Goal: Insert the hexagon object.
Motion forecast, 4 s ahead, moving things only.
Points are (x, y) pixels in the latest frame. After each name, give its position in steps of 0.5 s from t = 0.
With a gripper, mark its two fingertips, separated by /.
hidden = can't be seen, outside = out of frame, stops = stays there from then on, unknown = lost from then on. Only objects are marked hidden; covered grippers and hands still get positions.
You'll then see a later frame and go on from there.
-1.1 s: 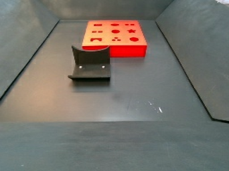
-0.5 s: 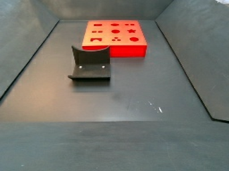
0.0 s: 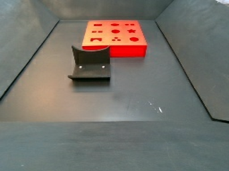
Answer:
brown hexagon peg: hidden (125, 3) (129, 6) (131, 10) (132, 14) (138, 18) (138, 20) (138, 26) (133, 29)
robot gripper: outside outside outside outside (128, 9)/(139, 7) (133, 14)/(143, 12) (134, 17)/(144, 15) (133, 22)/(144, 20) (129, 26)/(139, 24)

